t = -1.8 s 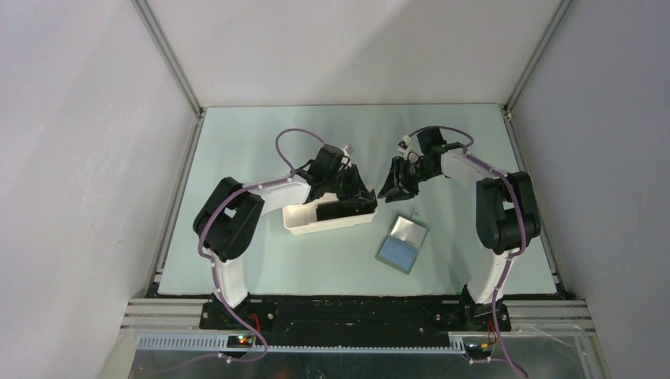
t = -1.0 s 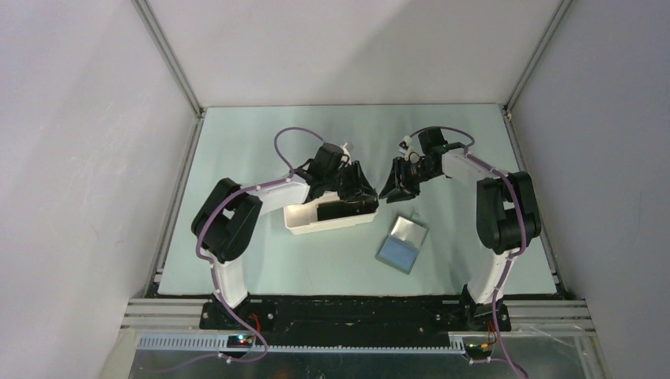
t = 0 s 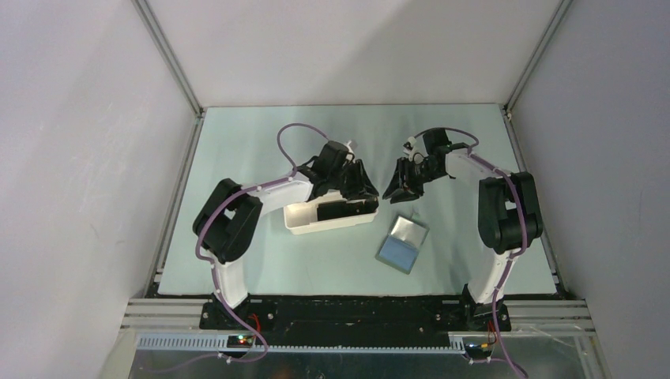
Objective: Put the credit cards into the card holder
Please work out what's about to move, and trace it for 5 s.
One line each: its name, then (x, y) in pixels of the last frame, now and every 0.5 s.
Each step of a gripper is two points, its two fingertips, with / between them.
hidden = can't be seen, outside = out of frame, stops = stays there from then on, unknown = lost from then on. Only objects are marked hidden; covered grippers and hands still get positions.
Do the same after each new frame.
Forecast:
black credit card: (372, 203) (372, 202) (372, 202) (372, 202) (372, 201) (366, 203) (360, 206) stops
robot's left gripper: (372, 196)/(378, 194) (371, 198)/(372, 198) (367, 200)/(376, 197) (373, 198)/(376, 197) (370, 200)/(370, 200) (355, 201)/(362, 199) (330, 205)/(340, 201) (329, 202)/(334, 200) (325, 211)/(325, 211) stops
robot's right gripper: (383, 198)/(390, 201) (382, 199)/(388, 203) (382, 199)/(389, 203) (383, 199)/(389, 203) (379, 200)/(385, 204) (371, 205)/(372, 205) (352, 205)/(361, 208) (339, 200)/(355, 199) (346, 213)/(361, 207) (343, 211)/(364, 204) (349, 194)/(368, 192)

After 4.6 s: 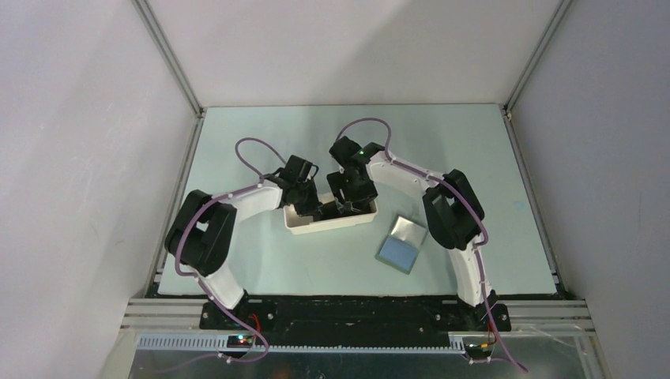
robot's right gripper: (343, 210)/(363, 204) (350, 194)/(368, 192) (348, 198)/(363, 197) (352, 199)/(361, 199) stops

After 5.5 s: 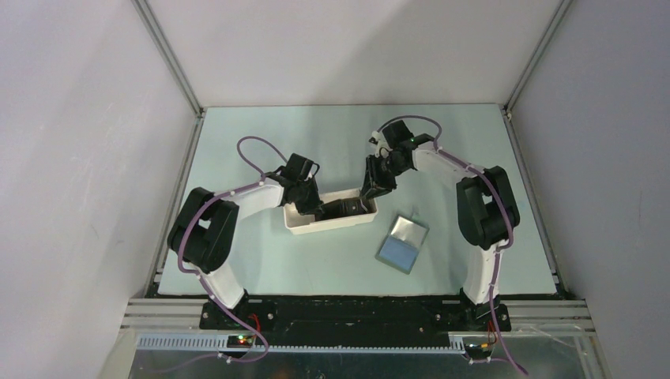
robot's left gripper: (323, 212)/(323, 212) (324, 211)/(324, 211) (324, 211)/(324, 211) (324, 211)/(324, 211) (324, 211)/(324, 211) (324, 211)/(324, 211) (324, 211)/(324, 211) (327, 206)/(336, 204) (337, 191)/(355, 189) (342, 192)/(357, 189) (345, 192)/(358, 192)
robot's right gripper: (362, 197)/(366, 198) (374, 193)/(383, 195) (376, 196)/(390, 196) (372, 198)/(383, 197) (375, 203)/(382, 202) (378, 204)/(378, 204) (377, 195)/(377, 195) (377, 193)/(377, 193) (379, 191)/(379, 191) (374, 197)/(374, 197) (372, 202)/(372, 202)

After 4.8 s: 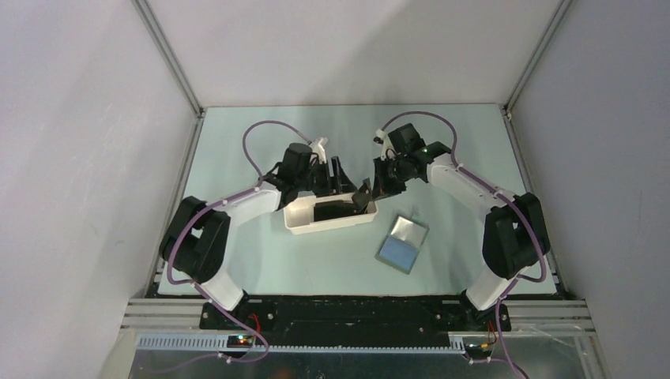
black credit card: (363, 196) (362, 198) (361, 201) (361, 202) (361, 202) (361, 203) (361, 205) (359, 209) stops
robot's left gripper: (342, 191)/(356, 188) (350, 193)/(362, 195) (357, 189)/(368, 192) (361, 192)/(369, 194) (361, 194)/(367, 196) (360, 197)/(365, 200) (363, 198)/(365, 199) (365, 205)/(365, 205) (363, 208)/(364, 208) (328, 190)/(338, 190) (299, 197)/(311, 193)
robot's right gripper: (372, 199)/(372, 199) (371, 204)/(371, 204) (369, 205)/(369, 205) (369, 206)/(369, 206) (371, 209)/(371, 209) (370, 211)/(370, 211) (371, 213)/(371, 213) (367, 211)/(376, 210) (364, 210)/(377, 210) (356, 210)/(372, 207) (341, 215)/(357, 205)

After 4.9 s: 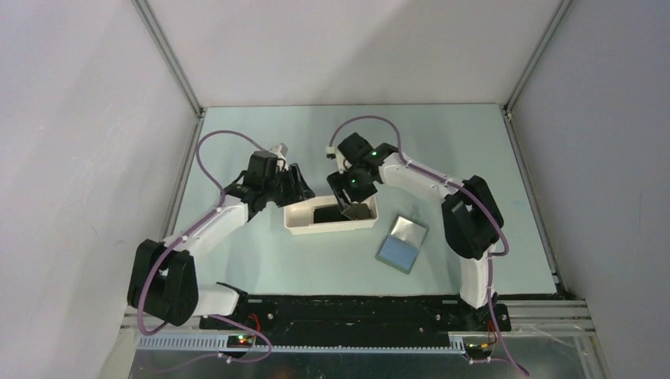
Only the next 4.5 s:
black credit card: (356, 211) (359, 211) (358, 208) (357, 202) (357, 200) (360, 206) (362, 192) (364, 179) (380, 184) (411, 195)
robot's left gripper: (300, 198)/(313, 194) (295, 200)/(308, 196) (295, 201)/(308, 197) (300, 196)/(315, 192) (347, 183)/(356, 189) (365, 206)/(365, 206) (359, 187)/(359, 187) (367, 177)/(367, 177) (363, 188)/(367, 187) (372, 247)/(381, 242)
robot's right gripper: (342, 211)/(357, 202) (347, 217)/(356, 210) (352, 207)/(352, 207) (361, 180)/(361, 180) (360, 191)/(360, 191) (366, 194)/(366, 194) (371, 190)/(381, 191) (369, 180)/(369, 181) (374, 180)/(374, 180) (415, 196)/(415, 196)

